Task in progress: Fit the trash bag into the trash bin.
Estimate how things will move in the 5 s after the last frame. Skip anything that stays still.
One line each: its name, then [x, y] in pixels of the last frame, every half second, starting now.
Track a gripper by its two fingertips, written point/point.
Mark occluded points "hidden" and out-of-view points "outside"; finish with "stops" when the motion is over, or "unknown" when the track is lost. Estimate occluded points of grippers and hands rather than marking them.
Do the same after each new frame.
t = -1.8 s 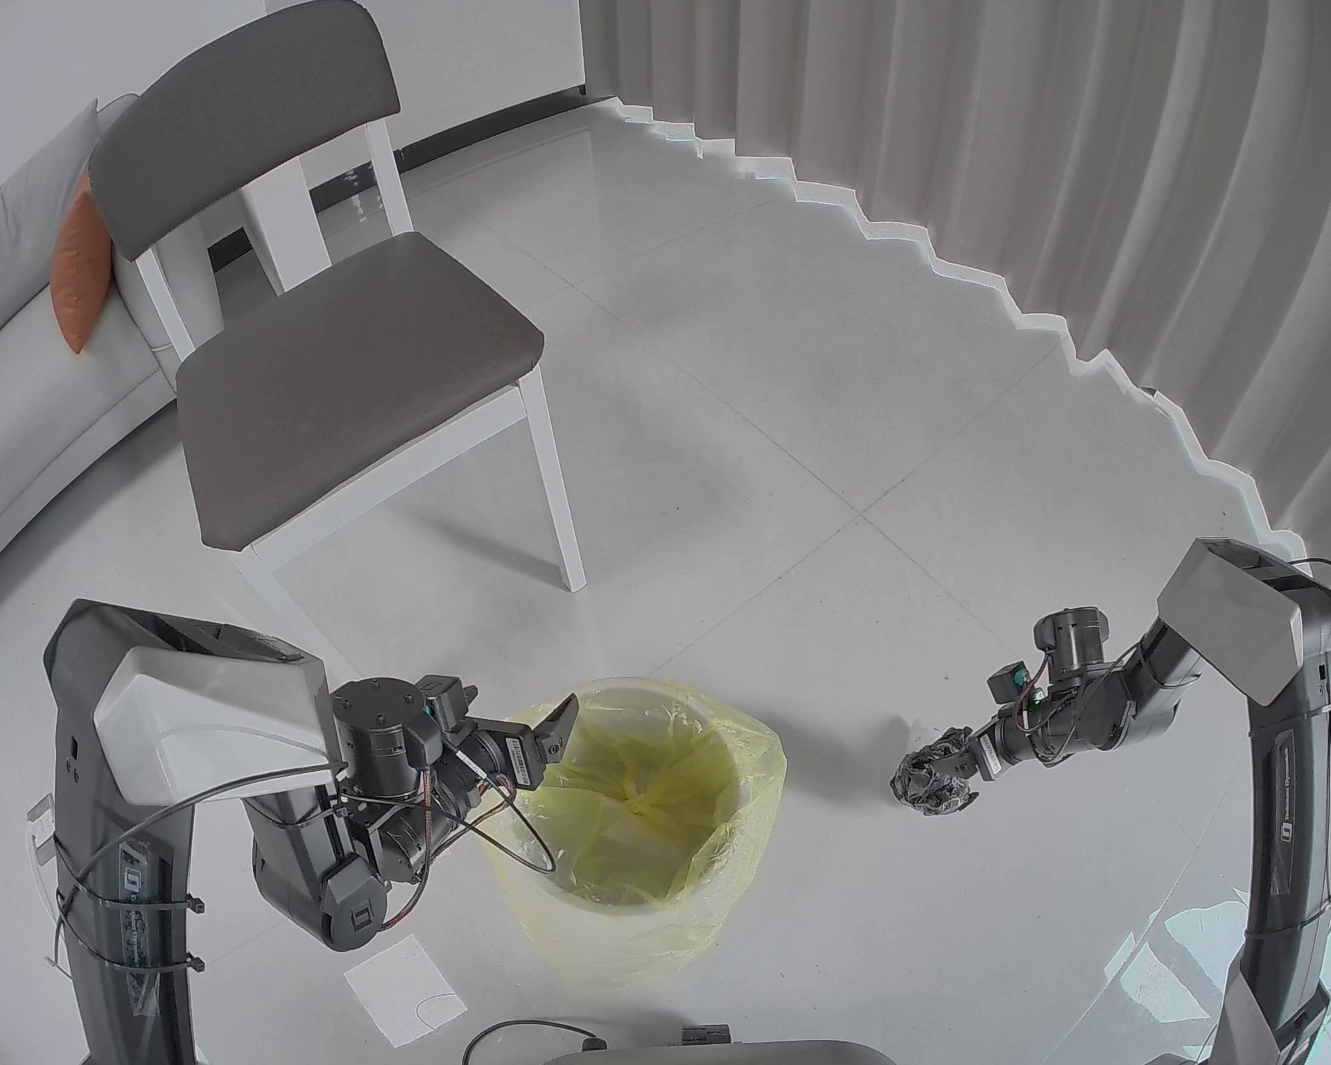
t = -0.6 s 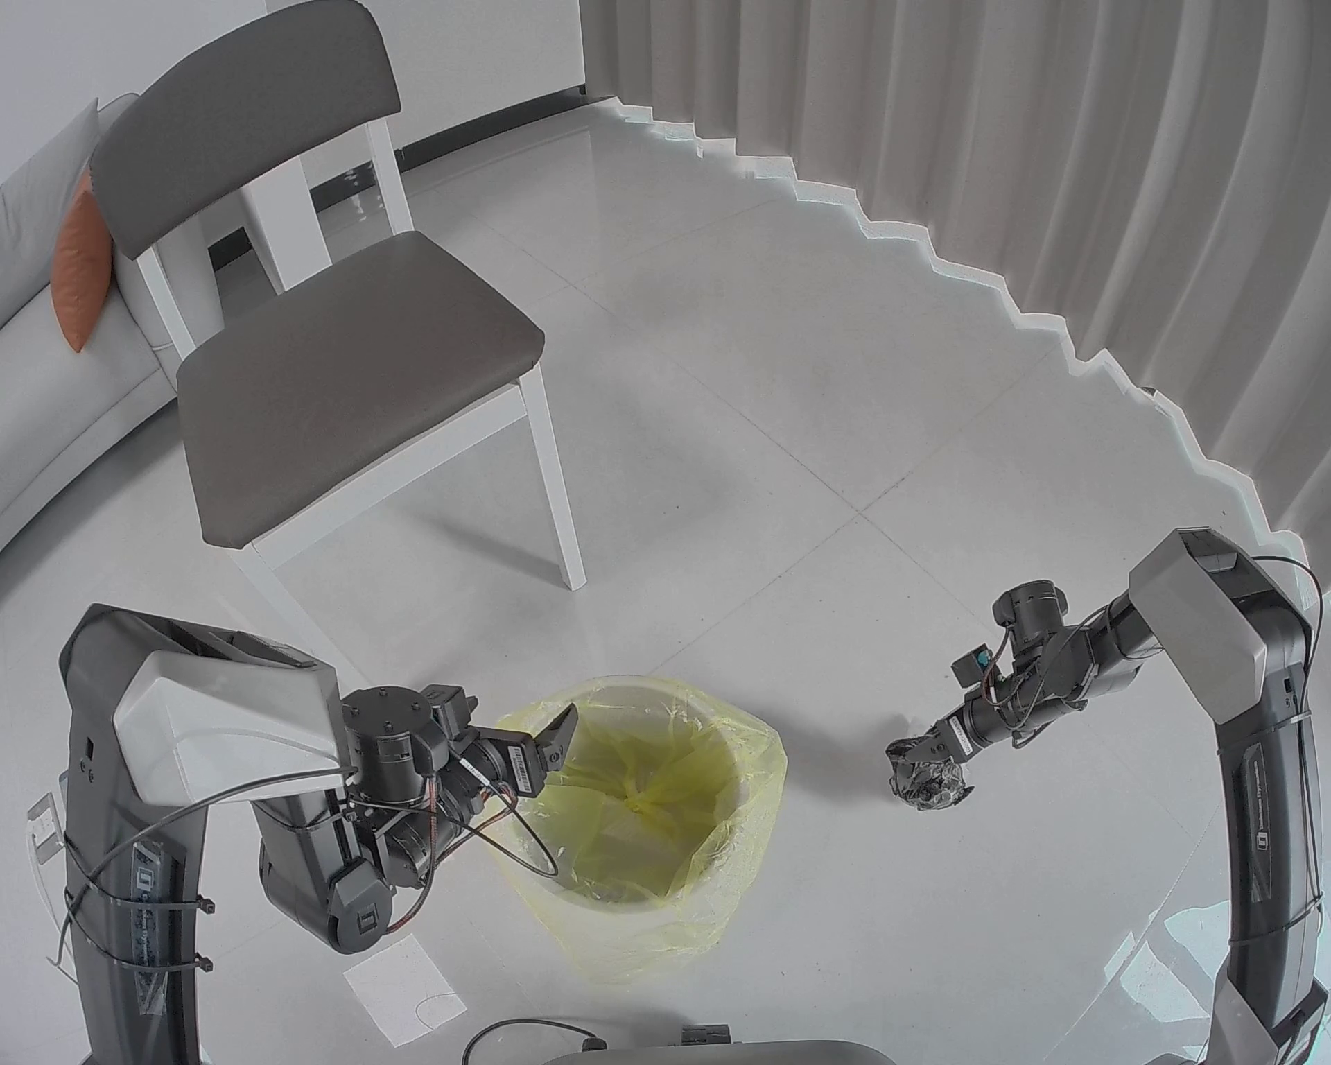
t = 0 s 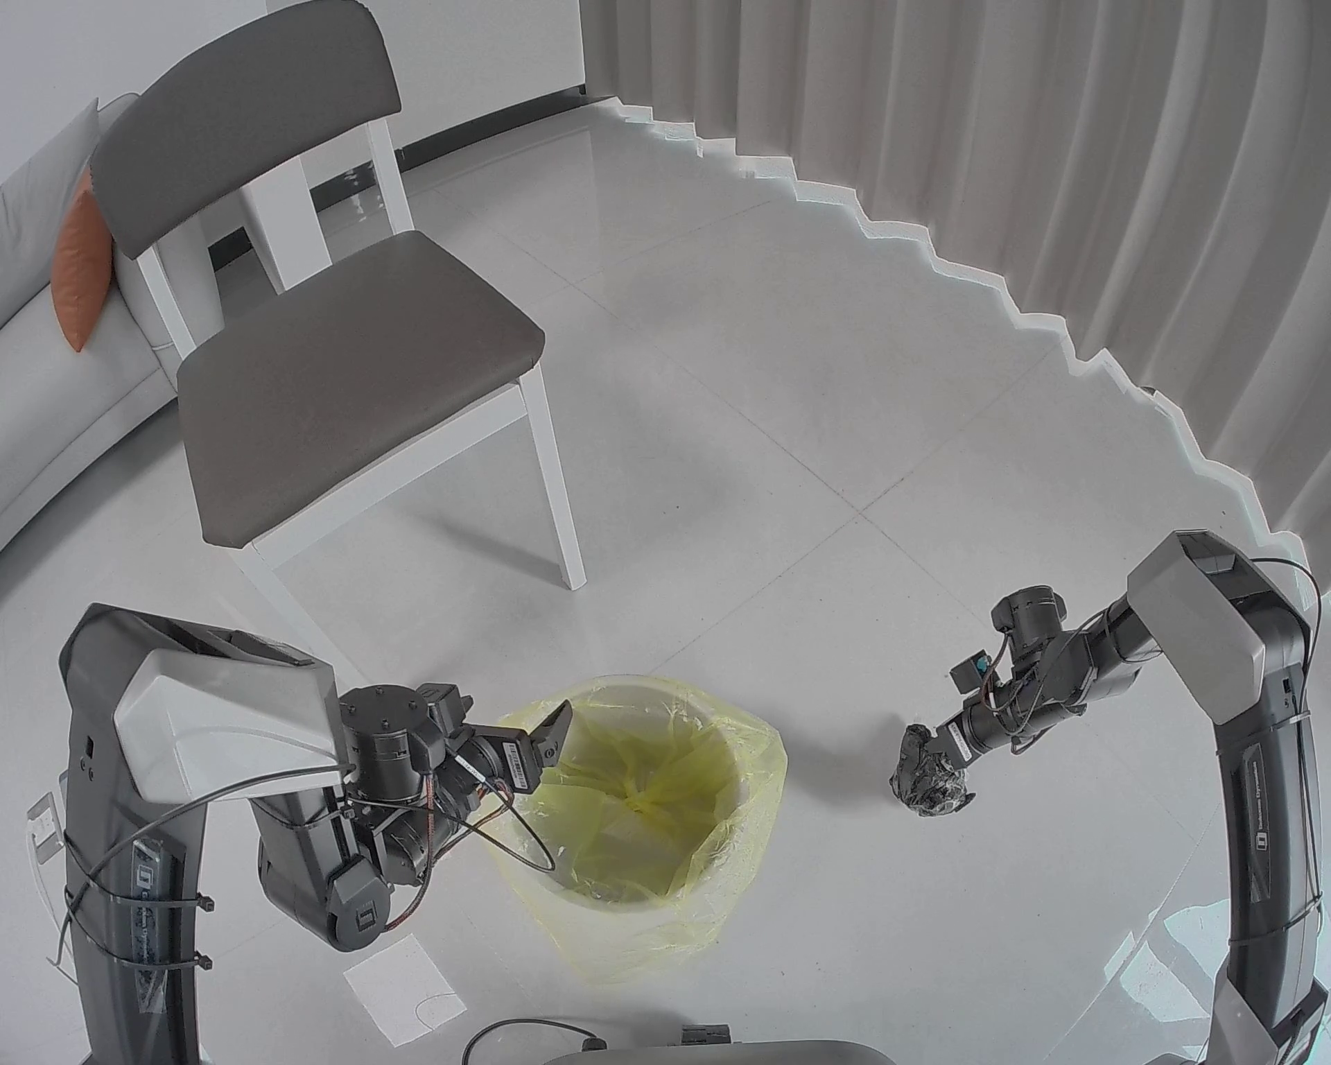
crumpled black plastic bundle: [928, 772] [934, 774] [944, 703] [860, 669] [836, 664] [819, 671] [766, 701] [721, 741] [693, 780] [681, 810] [677, 821]
yellow trash bag: [630, 820] [630, 820] [630, 820] [630, 817] [638, 805] [676, 802] [676, 807] [676, 806] [675, 803] stops
robot's left gripper: [475, 705]/[568, 713] [458, 700]/[549, 705] [414, 695]/[502, 695] [350, 715]/[438, 716] [334, 719]/[424, 722] [332, 704]/[421, 704] [329, 698]/[418, 696] [324, 690]/[412, 685] [321, 689]/[409, 680] [322, 689]/[410, 679] [334, 703]/[423, 694]
robot's right gripper: [930, 746]/[933, 744] [955, 734]/[958, 732] [964, 661]/[966, 658] [875, 616]/[878, 612] [859, 614]/[862, 610] [842, 614]/[845, 609] [786, 642]/[788, 637] [716, 701]/[719, 697] [684, 752]/[686, 748] [660, 810]/[710, 735] [697, 771]/[751, 699]

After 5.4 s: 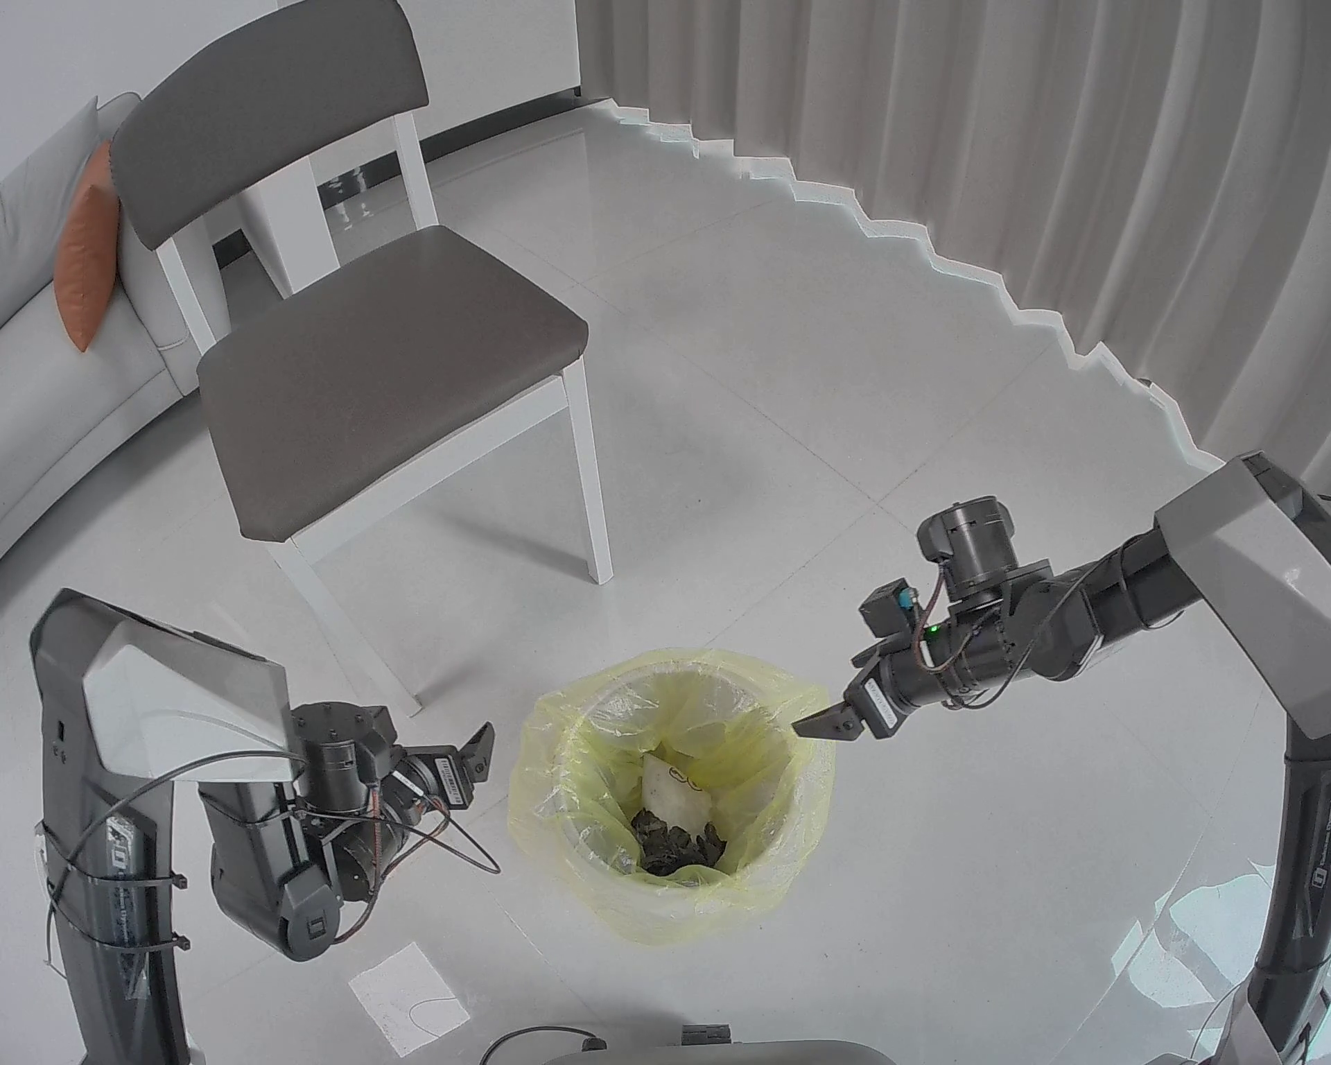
robot's left gripper: [398, 737]/[490, 734] [438, 768]/[527, 773] [467, 758]/[554, 769] [429, 745]/[518, 752] [404, 739]/[495, 742] [400, 727]/[491, 727] [385, 692]/[477, 687] [312, 654]/[413, 654] [144, 663]/[239, 667] [19, 817]/[91, 838] [59, 910]/[134, 930]
robot's right gripper: [796, 725]/[854, 664] [853, 714]/[911, 664] [848, 716]/[905, 668] [812, 708]/[869, 662] [790, 725]/[845, 682] [796, 740]/[850, 699] [870, 672]/[930, 630] [1026, 546]/[1095, 498] [1234, 516]/[1288, 476] outside [1248, 926]/[1302, 850]

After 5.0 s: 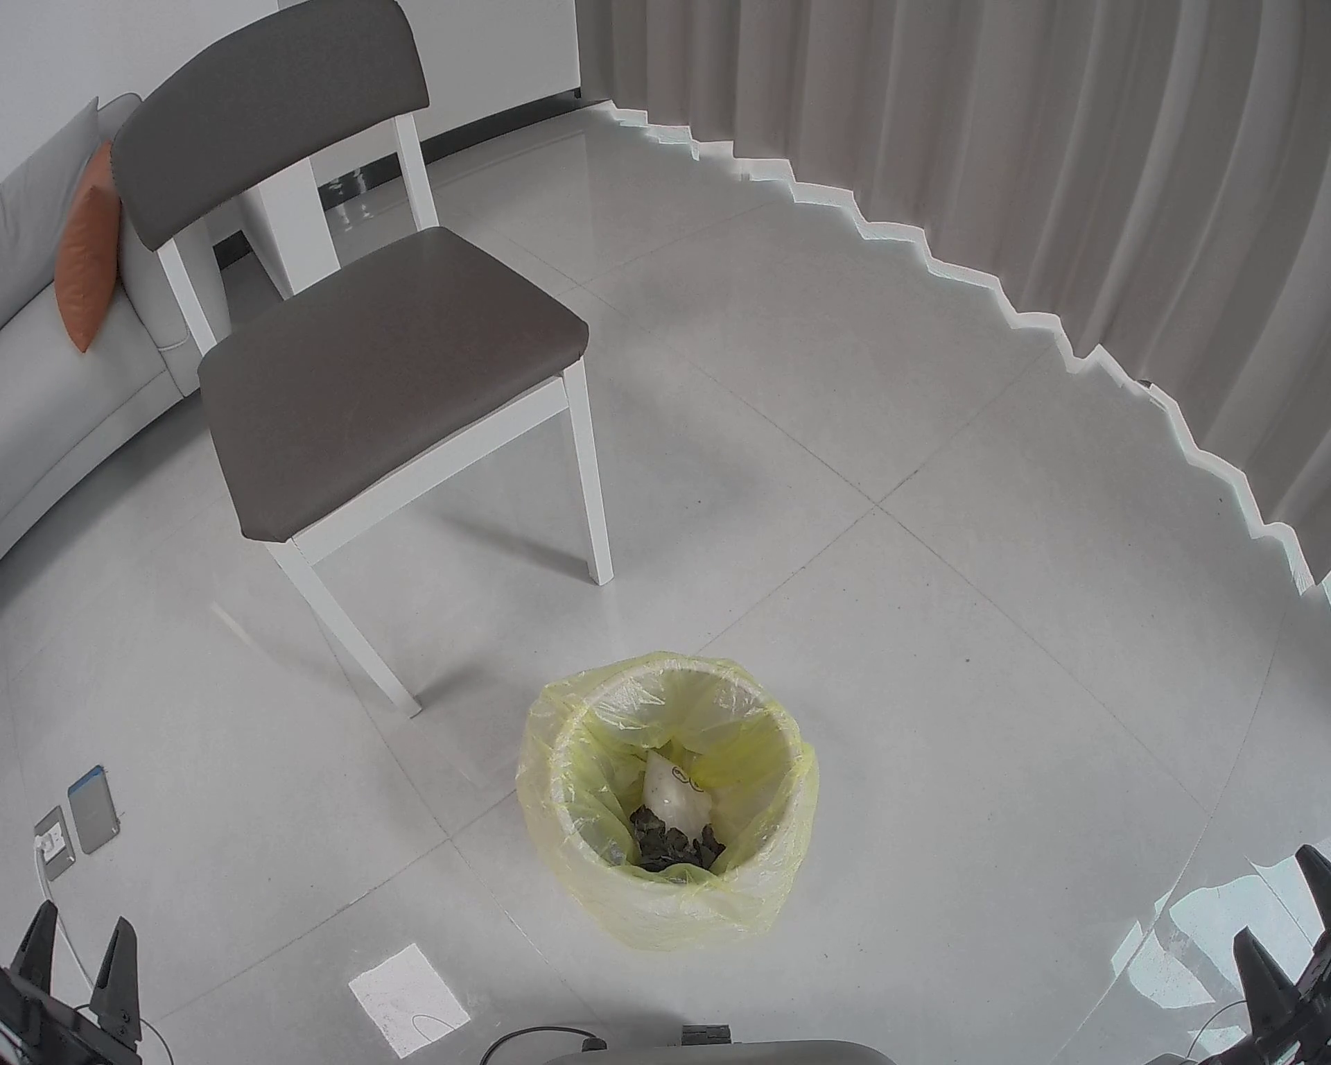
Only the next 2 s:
robot's left gripper: [59, 910]/[134, 930] [15, 898]/[90, 902] [64, 899]/[155, 939] stops
robot's right gripper: [1248, 926]/[1302, 850] [1263, 885]/[1330, 834] [1244, 908]/[1317, 841] [1226, 935]/[1297, 854] [1257, 890]/[1327, 843]

